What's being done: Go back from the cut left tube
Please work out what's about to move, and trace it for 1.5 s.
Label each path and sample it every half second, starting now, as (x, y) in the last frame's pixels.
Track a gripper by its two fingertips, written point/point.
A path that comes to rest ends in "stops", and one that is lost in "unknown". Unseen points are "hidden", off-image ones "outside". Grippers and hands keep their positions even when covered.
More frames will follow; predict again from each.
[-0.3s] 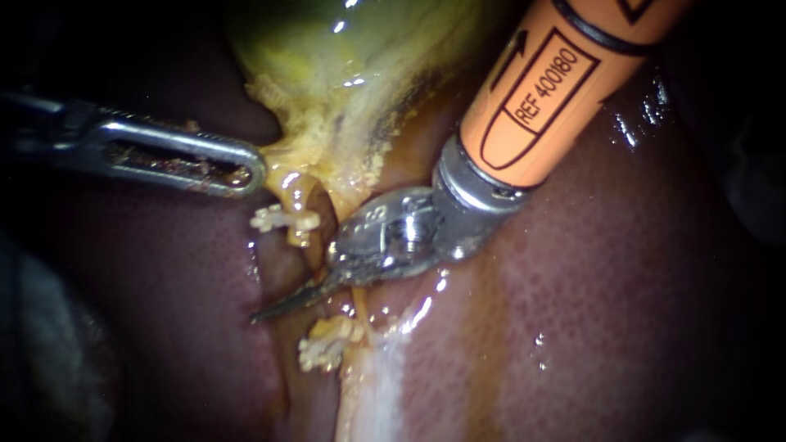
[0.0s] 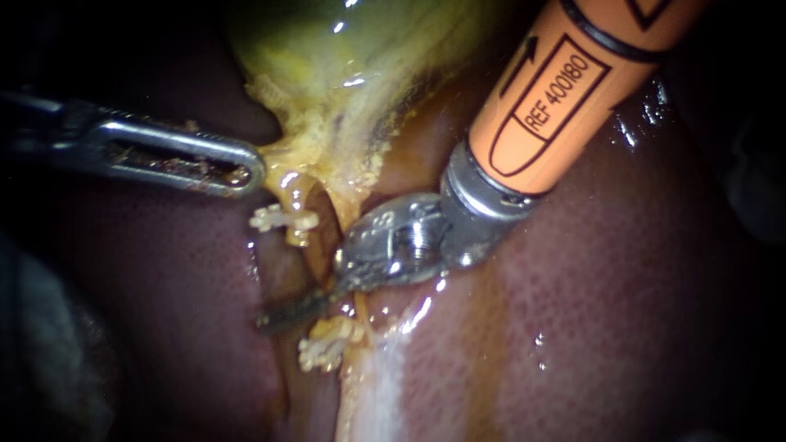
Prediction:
right gripper: (258, 322)/(265, 330) (269, 294)/(285, 349) (378, 247)/(387, 324) (499, 201)/(498, 280)

